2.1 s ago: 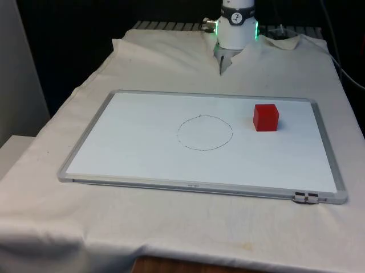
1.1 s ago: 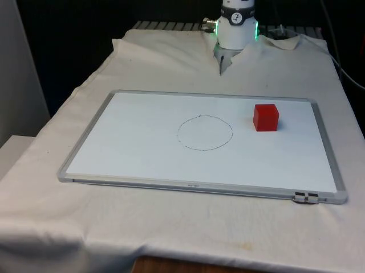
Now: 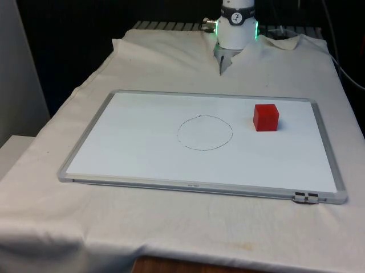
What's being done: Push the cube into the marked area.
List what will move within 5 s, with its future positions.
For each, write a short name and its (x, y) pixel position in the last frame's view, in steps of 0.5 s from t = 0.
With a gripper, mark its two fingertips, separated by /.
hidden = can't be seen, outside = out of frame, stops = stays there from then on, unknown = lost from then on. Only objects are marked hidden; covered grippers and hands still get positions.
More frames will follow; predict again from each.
red cube: (266, 118) (266, 118) (266, 118) (266, 118) (266, 118) (266, 118) (266, 118) (260, 117) (250, 117) (240, 115) (233, 118)
black robot gripper: outside (327, 17)/(339, 16) (347, 44)/(353, 44) (349, 66)/(352, 66) (343, 87)/(346, 87) (323, 104)/(326, 104) (302, 117)/(305, 118) (282, 123)/(285, 124) (262, 126)/(266, 126) (249, 117)/(252, 118) (242, 117)/(245, 118)

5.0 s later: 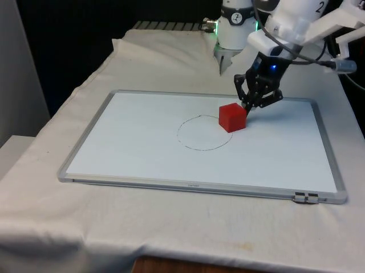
red cube: (233, 118) (222, 119) (213, 121) (209, 122) stops
black robot gripper: (242, 117)/(245, 118) (233, 121)/(236, 122) (224, 117)/(227, 119) (222, 113)/(225, 115) (225, 110)/(228, 112) (229, 107)/(231, 110) (232, 105)/(235, 107) (237, 105)/(240, 107) (243, 106)/(245, 109) (243, 101)/(247, 102) (247, 98)/(251, 99)

